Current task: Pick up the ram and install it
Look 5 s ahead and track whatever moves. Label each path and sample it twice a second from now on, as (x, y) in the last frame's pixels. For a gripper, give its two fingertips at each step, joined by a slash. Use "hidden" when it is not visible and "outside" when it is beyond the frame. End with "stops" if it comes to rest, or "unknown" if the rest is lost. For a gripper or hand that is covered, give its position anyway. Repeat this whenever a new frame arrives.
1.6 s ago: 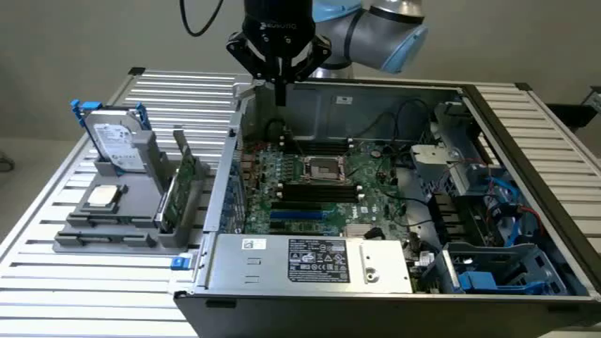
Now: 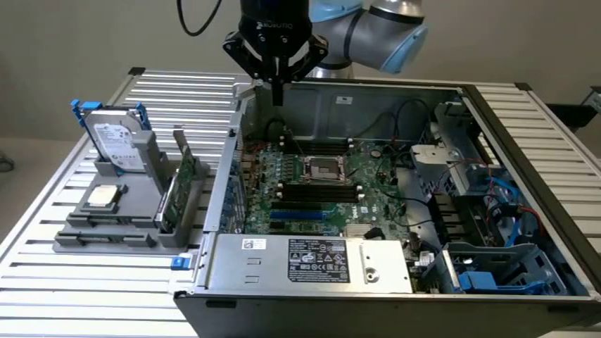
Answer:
gripper: (279, 100)/(278, 100) (263, 100)/(263, 100) (247, 100)/(247, 100) (231, 101)/(231, 101) (218, 103)/(218, 103) (205, 106)/(205, 106) (191, 109)/(191, 109) (176, 113)/(176, 112) (161, 116)/(161, 116) (147, 119)/(146, 119) (132, 122)/(132, 122)

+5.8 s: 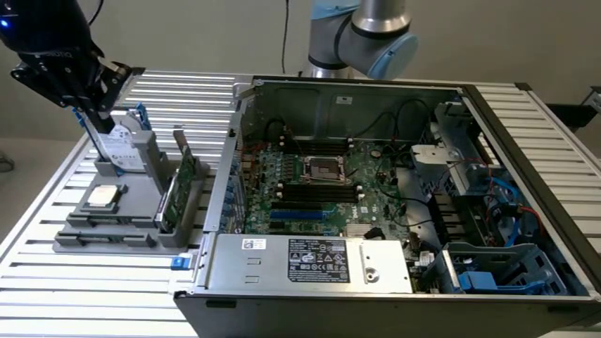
gripper: (108, 128)/(107, 127) (95, 134)/(95, 134) (91, 136)/(91, 136) (91, 136)/(91, 136) (91, 136)/(91, 136) (91, 137)/(90, 137) (89, 138)/(89, 138) (88, 139)/(87, 139) (88, 140)/(87, 141) stops

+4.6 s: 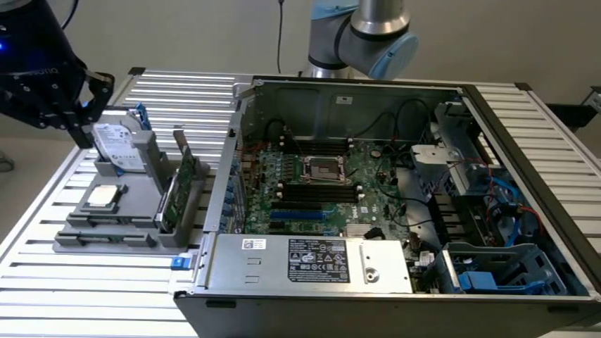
gripper: (88, 143)/(87, 143) (88, 144)/(87, 144) (88, 146)/(87, 146) (88, 148)/(88, 148) (88, 150)/(88, 150) (88, 151)/(88, 152) (89, 153)/(88, 153) (89, 155)/(89, 155) (89, 157)/(89, 157) stops

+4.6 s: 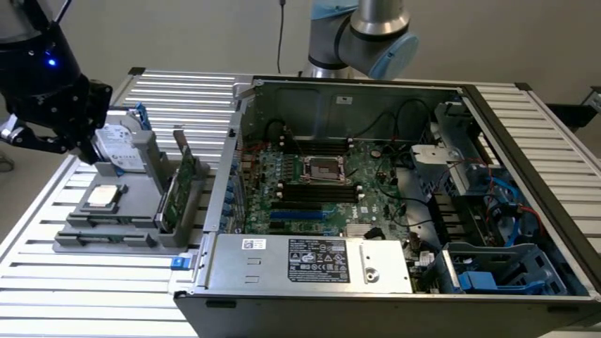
gripper: (90, 159)/(90, 160) (91, 162)/(91, 162) (92, 164)/(91, 164) (93, 166)/(93, 167) (94, 169)/(94, 169) (93, 169)/(93, 170) (96, 167)/(91, 175) (98, 170)/(91, 181) (97, 174)/(90, 185) (93, 178)/(86, 189) (93, 184)/(86, 195)

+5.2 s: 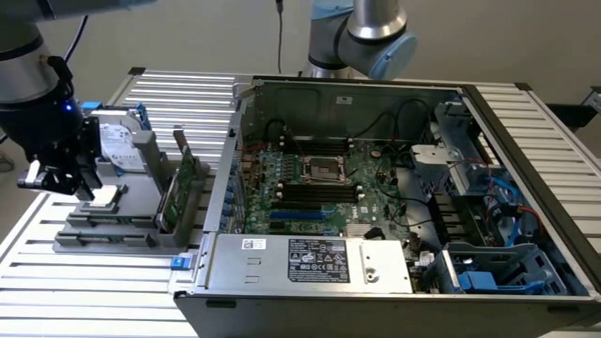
gripper: (93, 188)/(86, 199) (94, 195)/(87, 206) (94, 202)/(88, 214) (95, 208)/(89, 220) (97, 214)/(90, 225) (99, 218)/(93, 230) (101, 222)/(95, 234) (103, 226)/(97, 237) (105, 229)/(99, 241) (107, 232)/(101, 244) (107, 235)/(101, 246)

